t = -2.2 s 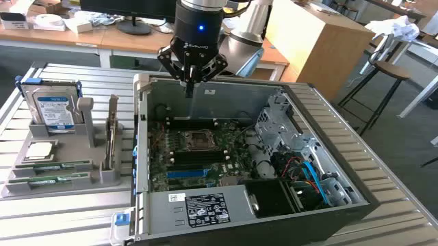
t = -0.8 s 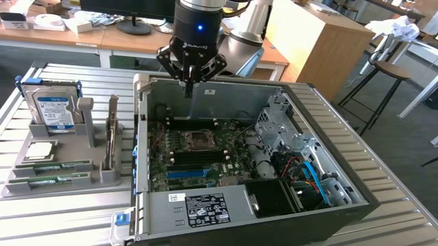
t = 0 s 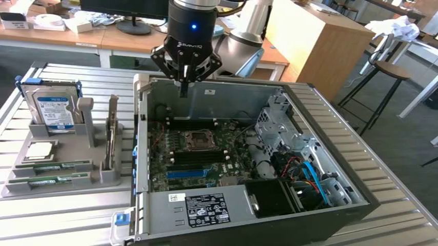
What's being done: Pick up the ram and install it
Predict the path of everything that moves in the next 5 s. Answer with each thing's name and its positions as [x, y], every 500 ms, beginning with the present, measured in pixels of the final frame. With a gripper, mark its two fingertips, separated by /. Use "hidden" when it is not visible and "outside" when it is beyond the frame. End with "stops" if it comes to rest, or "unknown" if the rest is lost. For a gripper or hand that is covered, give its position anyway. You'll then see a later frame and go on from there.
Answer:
gripper: [182, 95]/[182, 95] [178, 95]/[177, 95] [173, 94]/[173, 94] [167, 94]/[167, 94] [163, 94]/[163, 94] [159, 94]/[159, 94] [154, 94]/[154, 94] [150, 93]/[150, 93] [145, 93]/[144, 93] [139, 93]/[139, 93] [134, 93]/[134, 93]

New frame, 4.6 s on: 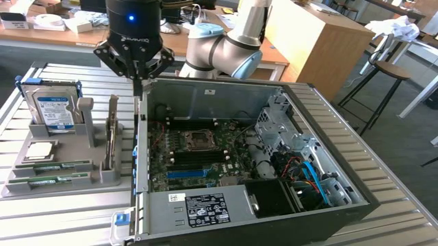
gripper: [138, 93]/[138, 93] [133, 93]/[133, 93] [128, 93]/[127, 93] [122, 92]/[122, 92] [112, 92]/[112, 92] [101, 92]/[101, 92] [92, 91]/[92, 91] [84, 91]/[84, 91] [75, 91]/[75, 91] [66, 91]/[66, 91] [57, 90]/[56, 90]

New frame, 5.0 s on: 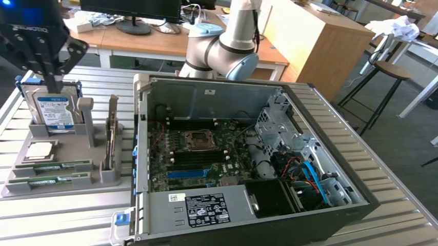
gripper: [57, 90]/[56, 90] [47, 90]/[47, 90] [39, 90]/[39, 90] [30, 89]/[30, 89] [25, 89]/[25, 89] stops

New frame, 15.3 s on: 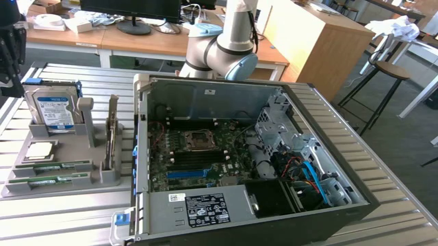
gripper: [15, 95]/[15, 95] [15, 95]/[15, 95] [15, 95]/[15, 95] [15, 95]/[15, 95] [18, 95]/[18, 95] [19, 95]/[19, 95] [19, 95]/[19, 96] [21, 96]/[21, 96] [23, 96]/[23, 96] stops

